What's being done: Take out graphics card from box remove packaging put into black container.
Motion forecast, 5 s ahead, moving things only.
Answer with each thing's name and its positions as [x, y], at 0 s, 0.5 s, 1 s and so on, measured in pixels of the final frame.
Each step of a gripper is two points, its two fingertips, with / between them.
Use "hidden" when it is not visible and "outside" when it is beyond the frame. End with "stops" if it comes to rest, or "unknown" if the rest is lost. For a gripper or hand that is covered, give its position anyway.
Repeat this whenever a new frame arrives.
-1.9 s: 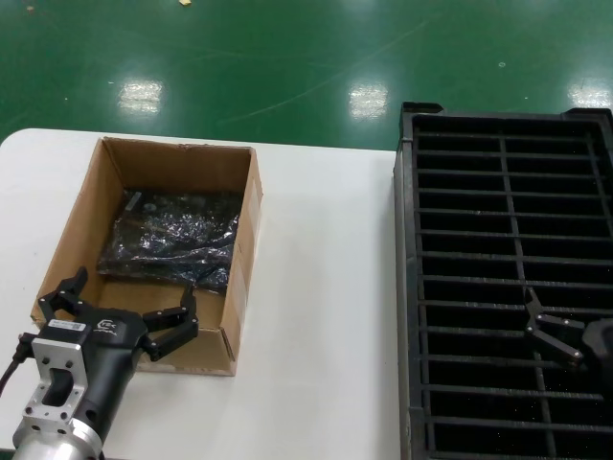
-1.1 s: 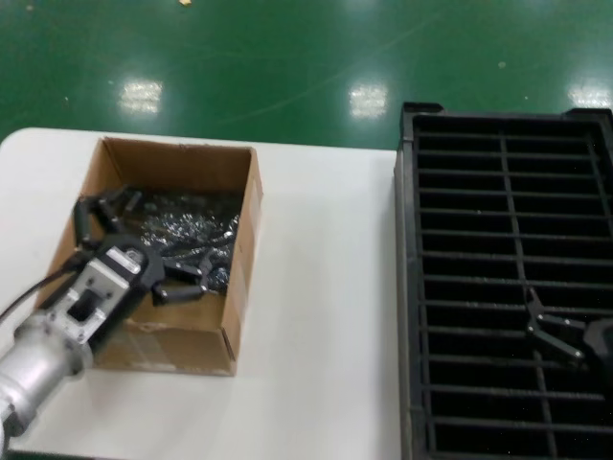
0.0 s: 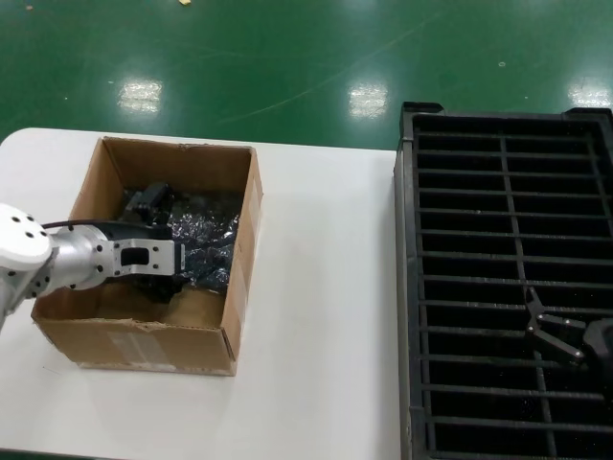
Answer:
graphics card: [170, 232] [170, 232] [172, 232] [169, 215] [166, 198] [162, 179] [184, 199] [203, 217] [210, 222] [215, 225] [215, 224]
translucent anti-static bag: [176, 233] [176, 233] [178, 233] [179, 214] [179, 196] [182, 177] [211, 199] [229, 219] [233, 224] stops
robot's left gripper: [183, 200]/[185, 277] [177, 202]/[180, 265] [182, 218]/[184, 251] [175, 232]/[176, 242] [155, 190]/[155, 195] [145, 144]/[145, 149] [173, 166]/[173, 172] [208, 200]/[208, 205] stops
robot's right gripper: [533, 291]/outside [533, 291]/outside [533, 291]/outside [533, 291]/outside [533, 291]/outside [533, 291]/outside [533, 291]/outside [533, 291]/outside [506, 277]/[608, 259] [425, 232]/[516, 199] [384, 222]/[449, 189]

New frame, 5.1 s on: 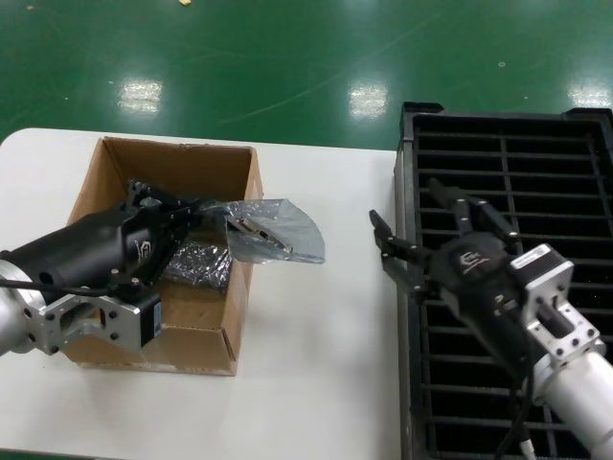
graphics card: [215, 224] [215, 224] [213, 224] [212, 224] [212, 224] [211, 224] [209, 224] [207, 223] [210, 222] [236, 232] [260, 232]
translucent anti-static bag: [235, 227] [235, 227] [233, 228] [232, 229] [231, 230] [229, 232] [225, 234] [218, 232] [216, 227] [233, 237] [247, 236]
robot's right gripper: [377, 222]/[437, 191] [340, 237]/[362, 222] [305, 258]/[311, 251] [301, 220]/[305, 216] [272, 250]/[275, 246] [273, 254]/[277, 249] [265, 253]/[278, 235] [240, 253]/[256, 234] [252, 230]/[260, 222] [275, 250]/[283, 240] [315, 237]/[324, 227]

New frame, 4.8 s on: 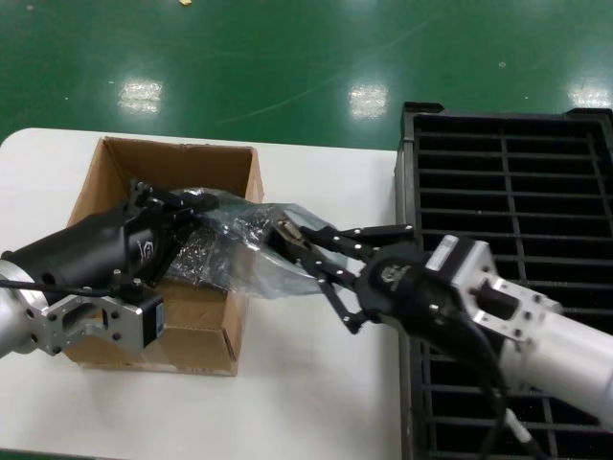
graphics card: [255, 234] [267, 230] [280, 226] [292, 221] [369, 223] [484, 230] [474, 259] [466, 273] [479, 307] [507, 355] [512, 362]
translucent anti-static bag: [247, 241] [246, 230] [245, 219] [243, 209] [261, 208] [271, 218] stops
robot's right gripper: [300, 243]/[308, 233] [313, 257]/[322, 246] [295, 273]/[302, 260] [331, 245]/[339, 231] [420, 248]/[428, 234] [518, 250]/[528, 237] [505, 273]/[514, 261] [491, 278]/[498, 265] [506, 310]/[508, 296] [534, 361]/[534, 347] [534, 363]/[533, 349]

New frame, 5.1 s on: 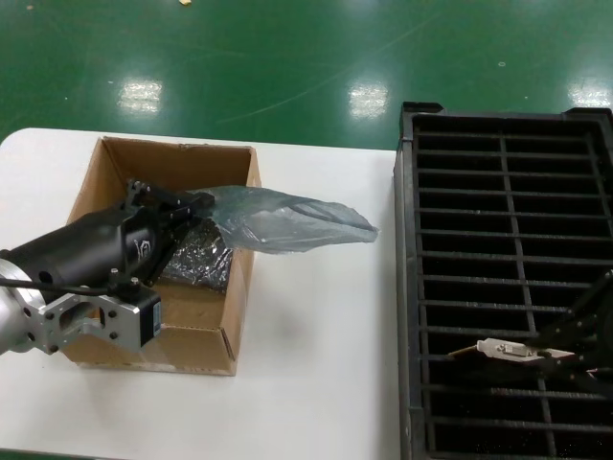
graphics card: [512, 361] [513, 364] [514, 364] [494, 365] [482, 369] stops
translucent anti-static bag: [271, 219] [271, 219] [271, 219] [271, 219] [271, 219] [271, 219] [287, 208] [313, 190] [336, 214] [315, 283] [314, 297]
robot's left gripper: [208, 200]/[208, 206] [208, 200]/[208, 206] [208, 200]/[208, 206] [208, 200]/[208, 206] [208, 200]/[208, 206] [208, 200]/[208, 206] [208, 200]/[208, 206] [225, 195]/[226, 202] [305, 237]/[309, 241] [299, 341]/[303, 344] [283, 307]/[290, 315]
robot's right gripper: [533, 360]/[533, 346] [534, 361]/[534, 347] [535, 358]/[535, 344] [510, 356]/[510, 342] [497, 367]/[497, 341] [514, 357]/[520, 296] [571, 267]/outside outside stops

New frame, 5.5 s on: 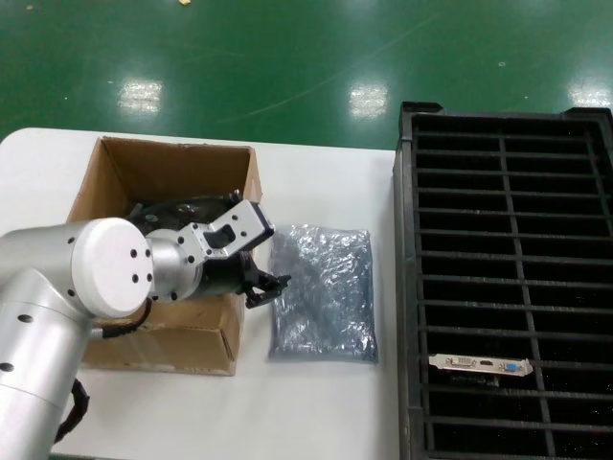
robot's left gripper: [271, 247]/[285, 270] [225, 82]/[260, 152] [159, 11]/[221, 114] [166, 59]/[245, 150] [155, 109]/[246, 181] [131, 168]/[230, 216] [99, 239]/[202, 261] [85, 275]/[187, 286] stops
robot's right gripper: outside outside [611, 252]/outside [580, 252]/outside [560, 256]/outside [548, 265]/outside [542, 283]/outside [539, 294]/outside stops

